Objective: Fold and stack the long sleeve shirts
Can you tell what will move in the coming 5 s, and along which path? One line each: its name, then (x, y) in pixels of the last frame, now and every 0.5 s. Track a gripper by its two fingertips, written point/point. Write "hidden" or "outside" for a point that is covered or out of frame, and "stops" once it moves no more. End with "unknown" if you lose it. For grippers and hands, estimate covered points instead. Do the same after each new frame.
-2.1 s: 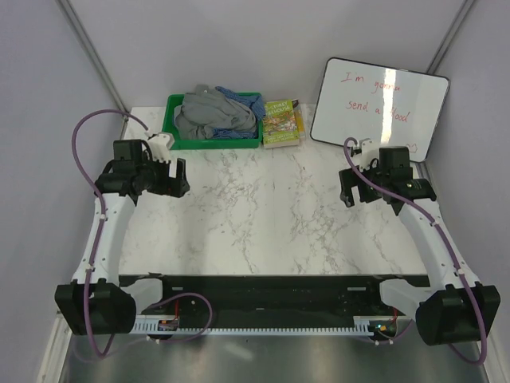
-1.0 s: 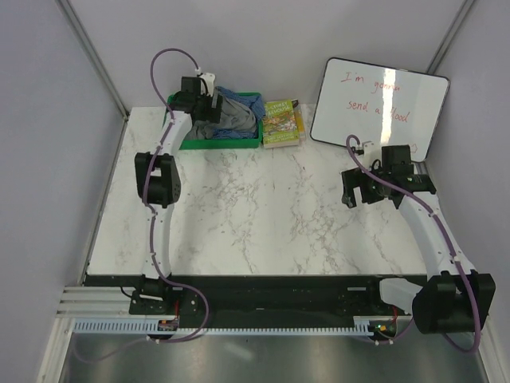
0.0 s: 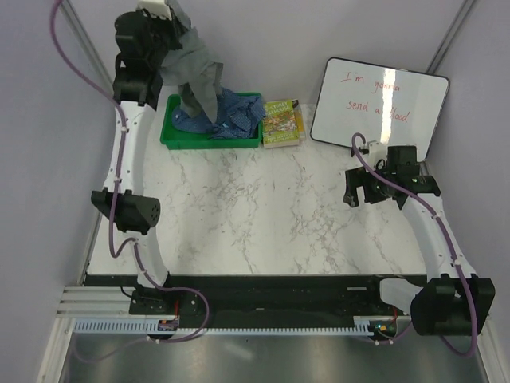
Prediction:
grey long sleeve shirt: (194, 68) (227, 92) (261, 170) (269, 206) (269, 206) (269, 206) (245, 206) (223, 190) stops
robot's left gripper: (179, 18)/(179, 18) outside (213, 151)/(231, 158) (177, 192)/(188, 191) (192, 202)/(197, 201) (205, 196)/(205, 196) (193, 133)/(193, 133) (197, 126)/(197, 126) (196, 129)/(196, 129) (174, 126)/(174, 126) (173, 101)/(173, 101)
robot's right gripper: (344, 199)/(368, 192) (345, 198)/(368, 190) (344, 198)/(367, 191) (301, 197)/(314, 184) (268, 210)/(275, 195) (275, 219)/(276, 216) (209, 247)/(209, 233) (264, 183)/(278, 166) (259, 195)/(271, 178) (230, 194)/(230, 194) (224, 154)/(224, 154)

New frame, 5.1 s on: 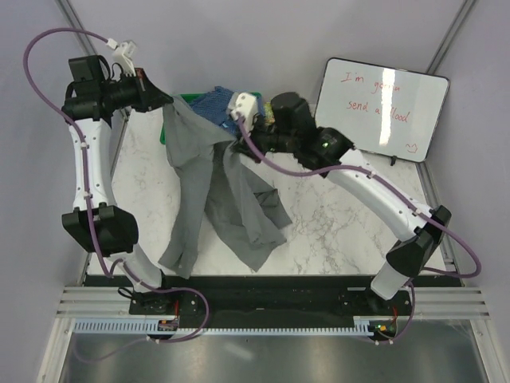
grey long sleeve shirt: (219, 190) (199, 144) (249, 150) (279, 185) (292, 201) (292, 201) (292, 201) (292, 199) (288, 191) (303, 203) (304, 208)
robot's left gripper: (172, 99)/(172, 99) (161, 52)/(161, 52) (281, 102)/(281, 102) (265, 156)/(277, 171) (234, 173)/(244, 190) (209, 203)/(209, 203) (208, 173)/(222, 188) (226, 183)/(226, 183) (193, 182)/(193, 182) (265, 234)/(265, 234) (255, 270)/(250, 283)
robot's right gripper: (232, 146)/(232, 146) (221, 164)/(221, 164) (287, 96)/(296, 89) (376, 156)/(398, 148) (350, 216)/(367, 209) (349, 207)/(355, 205) (355, 197)/(355, 197) (360, 190)/(360, 190) (362, 161)/(362, 161) (364, 157)/(374, 150) (346, 184)/(357, 178)

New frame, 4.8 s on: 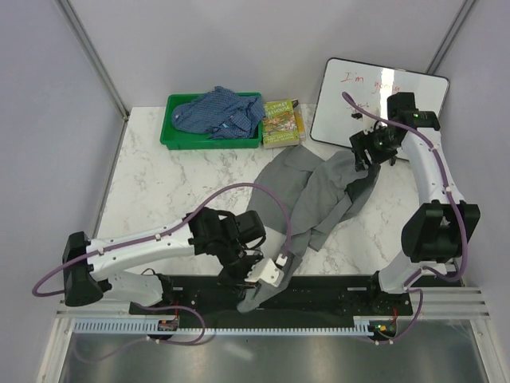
grey long sleeve shirt: (307, 203) (297, 219) (296, 219) (296, 219) (296, 219) (297, 219) (284, 230) (274, 235) (272, 235) (267, 243) (261, 254)
robot's left gripper: (245, 291)/(243, 295) (242, 197)/(247, 209) (246, 193)/(254, 207) (253, 193)/(261, 205) (251, 192)/(261, 207) (257, 201)/(262, 207) (199, 232)/(199, 232) (192, 219)/(202, 232) (226, 167)/(238, 181) (230, 176)/(230, 176) (202, 223)/(202, 223)
robot's right gripper: (356, 169)/(371, 161) (335, 212)/(348, 206) (330, 216)/(346, 213) (339, 212)/(339, 212) (346, 208)/(346, 208) (357, 210)/(357, 210) (369, 223)/(369, 223) (364, 200)/(377, 190) (328, 186)/(341, 183) (323, 180)/(323, 180) (300, 260)/(302, 244)

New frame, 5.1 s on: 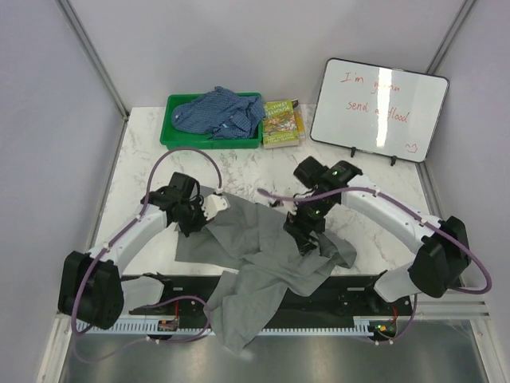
grey long sleeve shirt: (260, 255) (260, 255) (260, 255) (272, 241) (267, 246) (265, 248) (265, 248) (267, 245) (257, 255) stops
robot's left gripper: (200, 228)/(200, 228) (197, 230)/(197, 230) (197, 231)/(197, 231) (197, 229)/(197, 229) (198, 227)/(198, 227) (198, 227)/(198, 227) (199, 228)/(199, 228) (203, 221)/(203, 221) (208, 210)/(208, 210) stops
robot's right gripper: (300, 253)/(303, 235) (294, 217)/(305, 213) (294, 221)/(294, 221) (301, 173)/(301, 173) (308, 252)/(309, 236) (302, 206)/(313, 202) (301, 203)/(305, 203) (278, 195)/(278, 195) (309, 256)/(305, 236) (321, 282)/(311, 254) (314, 289)/(304, 269)

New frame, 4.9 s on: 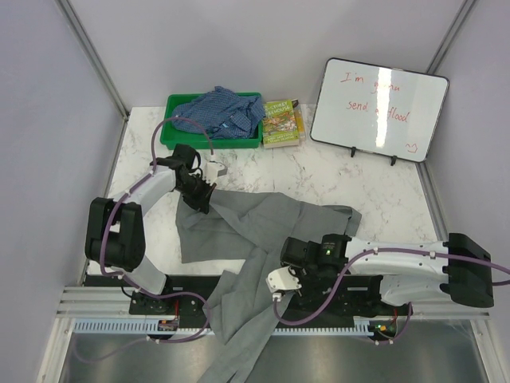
grey long sleeve shirt: (256, 256) (257, 257) (257, 256) (258, 254) (264, 239) (282, 203) (309, 239) (289, 237) (273, 238) stops
robot's left gripper: (208, 211)/(208, 211) (206, 210)/(206, 210) (195, 209)/(202, 217) (186, 226)/(191, 233) (182, 163)/(182, 163) (147, 143)/(147, 143) (88, 179)/(88, 179) (178, 165)/(178, 165) (197, 161)/(199, 163) (194, 198)/(202, 207) (192, 219)/(197, 225)
robot's right gripper: (315, 290)/(305, 269) (309, 253)/(309, 253) (315, 229)/(315, 229) (320, 216)/(320, 216) (346, 157)/(346, 157) (416, 108)/(416, 108) (501, 174)/(501, 174) (376, 145)/(376, 145) (342, 153)/(353, 140) (323, 211)/(326, 196) (338, 236)/(339, 228)

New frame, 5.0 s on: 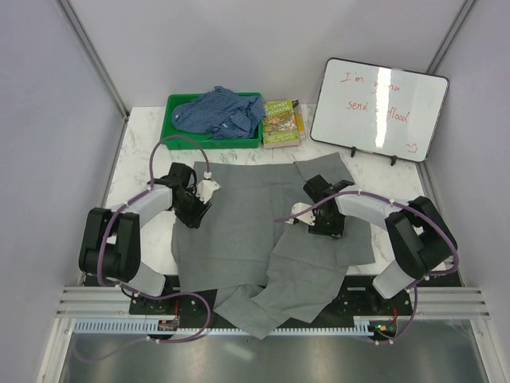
grey long sleeve shirt: (273, 237) (269, 231) (269, 231) (269, 231) (269, 231) (268, 228) (266, 223) (266, 223) (266, 222) (267, 218) (268, 209)
robot's left gripper: (192, 221)/(198, 227) (183, 207)/(190, 214) (182, 195)/(195, 207) (183, 198)/(196, 209) (183, 198)/(196, 209) (186, 198)/(199, 208) (197, 197)/(208, 209) (246, 278)/(232, 303) (249, 289)/(236, 309) (275, 276)/(275, 276) (269, 259)/(269, 259)
robot's right gripper: (336, 238)/(337, 229) (345, 221)/(349, 203) (370, 230)/(383, 211) (374, 237)/(388, 233) (375, 236)/(375, 236) (343, 153)/(343, 153) (300, 123)/(317, 109) (336, 216)/(346, 205) (337, 219)/(347, 208) (335, 215)/(346, 204) (334, 215)/(345, 204)

